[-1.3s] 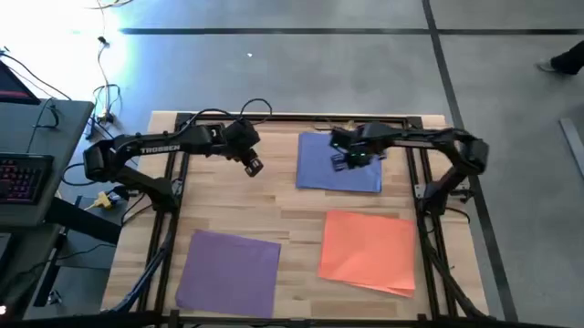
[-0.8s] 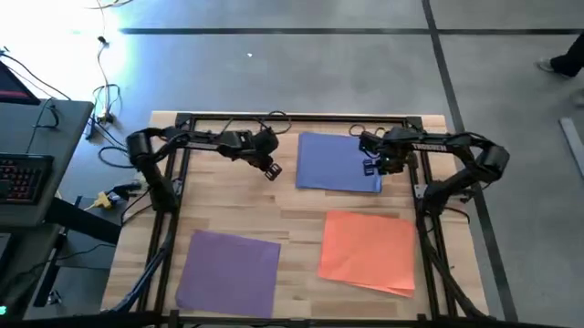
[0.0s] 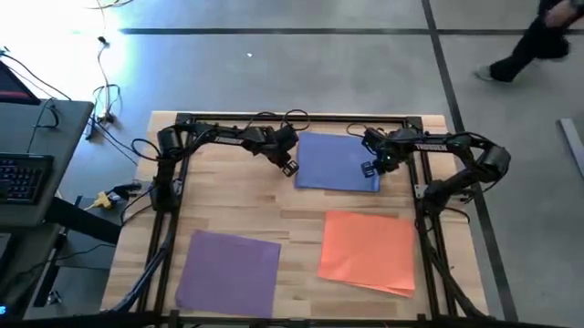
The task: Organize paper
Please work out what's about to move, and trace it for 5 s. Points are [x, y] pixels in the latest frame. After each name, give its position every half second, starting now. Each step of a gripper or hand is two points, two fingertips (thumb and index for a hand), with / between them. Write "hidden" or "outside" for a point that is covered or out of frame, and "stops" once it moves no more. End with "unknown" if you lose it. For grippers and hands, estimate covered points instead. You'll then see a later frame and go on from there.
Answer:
purple paper: [229, 273] [229, 273] [229, 273] [229, 273] [229, 273] [229, 273] [230, 273] [237, 269] [234, 254] [230, 238] [229, 234]
orange paper: [368, 251] [368, 251] [368, 251] [368, 251] [368, 251] [368, 251] [367, 250] [361, 245] [357, 242] stops
left gripper: [286, 161]/[287, 159] [288, 161]/[290, 159] [284, 162]/[286, 159] [277, 163]/[279, 161] [244, 173]/[247, 171] [208, 218]/[211, 215] [218, 245]/[220, 242] [224, 244]/[227, 241] [223, 232]/[226, 229] [221, 219]/[224, 216] [218, 199]/[220, 196]
right gripper: [378, 162]/[377, 159] [372, 161]/[371, 159] [370, 161]/[369, 158] [374, 161]/[373, 158] [379, 176]/[378, 173] [377, 228]/[375, 226] [367, 244]/[365, 241] [362, 239]/[360, 236] [358, 236]/[357, 234] [357, 235]/[355, 233] [361, 223]/[360, 220]
hand on the left: outside outside outside outside outside outside outside outside outside [459, 27]/[452, 26] [467, 56]/[460, 54]
hand on the right: [547, 15]/[547, 25] outside outside outside outside outside outside outside [535, 7]/[542, 5] [552, 37]/[557, 40] outside

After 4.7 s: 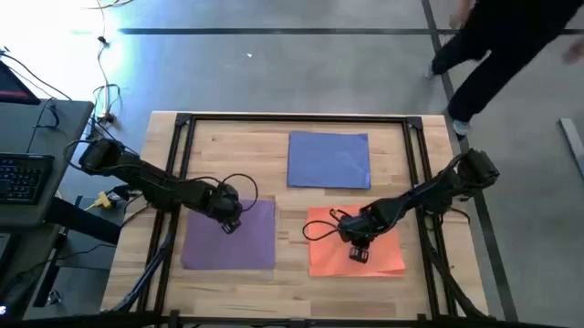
left gripper: [222, 216]/[224, 213] [215, 187]/[216, 184] [208, 158]/[208, 156] [211, 149]/[210, 146] [227, 169]/[226, 166] [234, 175]/[234, 172] [236, 172]/[235, 170] [233, 169]/[232, 166] [227, 164]/[226, 161] [229, 188]/[229, 186] [230, 194]/[230, 192]
right gripper: [356, 235]/[354, 232] [365, 215]/[364, 212] [374, 194]/[374, 192] [376, 180]/[376, 177] [367, 174]/[367, 171] [365, 177]/[365, 174] [368, 184]/[368, 181] stops
hand on the left: [459, 27]/[452, 26] [472, 74]/[466, 72] [484, 121]/[480, 117] [505, 173]/[501, 168] [538, 232]/[533, 228] outside outside outside outside outside outside

